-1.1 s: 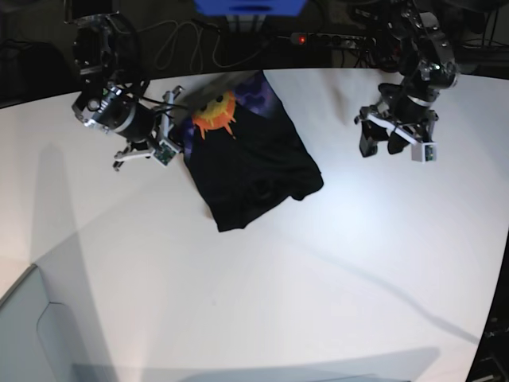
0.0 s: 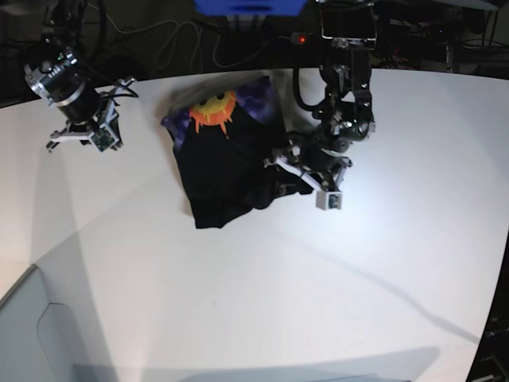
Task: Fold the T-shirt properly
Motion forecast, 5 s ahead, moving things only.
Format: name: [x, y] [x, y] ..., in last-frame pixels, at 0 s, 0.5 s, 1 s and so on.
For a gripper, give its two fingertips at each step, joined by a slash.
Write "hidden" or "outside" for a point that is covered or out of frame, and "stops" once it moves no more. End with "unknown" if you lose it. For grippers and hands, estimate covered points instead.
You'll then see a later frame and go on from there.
black T-shirt with sun print: [231, 152] [231, 152] [231, 152] [234, 152] [212, 152] [190, 152] [186, 152] [191, 152] stops
robot's left gripper: [310, 194]/[286, 196] [383, 189]/[359, 196] [413, 139]/[391, 148] [419, 131]/[396, 140] [420, 137]/[397, 146] [420, 136]/[397, 145] [448, 117]/[427, 128] [447, 109]/[426, 120] [446, 103]/[426, 115] [446, 105]/[426, 117] [448, 115]/[427, 126]
robot's right gripper: [112, 155]/[111, 156] [116, 153]/[116, 154] [188, 176]/[187, 176] [225, 167]/[224, 168] [184, 162]/[183, 162] [187, 194]/[186, 195] [220, 193]/[219, 194] [248, 192]/[248, 192] [233, 204]/[233, 205] [162, 167]/[161, 168] [191, 120]/[190, 120]

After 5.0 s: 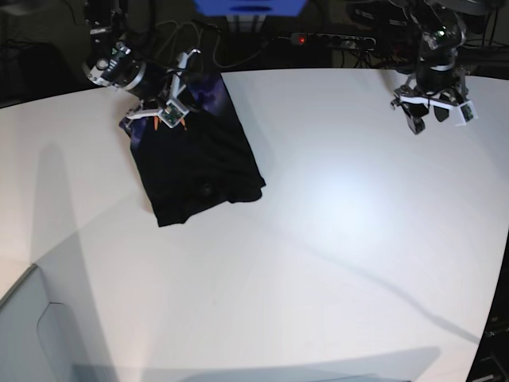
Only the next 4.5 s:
black T-shirt with sun print: [192, 151] [196, 148] [196, 147] [197, 147] [204, 146] stops
robot's left gripper: [448, 115]/[427, 126] [452, 116]/[431, 127] [452, 115]/[431, 126] [452, 114]/[431, 124] [452, 113]/[431, 124] [445, 102]/[428, 111] [437, 57]/[437, 57] [369, 0]/[369, 0] outside [308, 10]/[308, 10]
robot's right gripper: [191, 120]/[190, 120] [173, 142]/[172, 143] [141, 132]/[140, 133] [114, 141]/[113, 141] [136, 118]/[135, 119] [103, 117]/[102, 117] [85, 29]/[84, 29] [129, 25]/[128, 25] [158, 27]/[157, 27] [168, 22]/[167, 22]

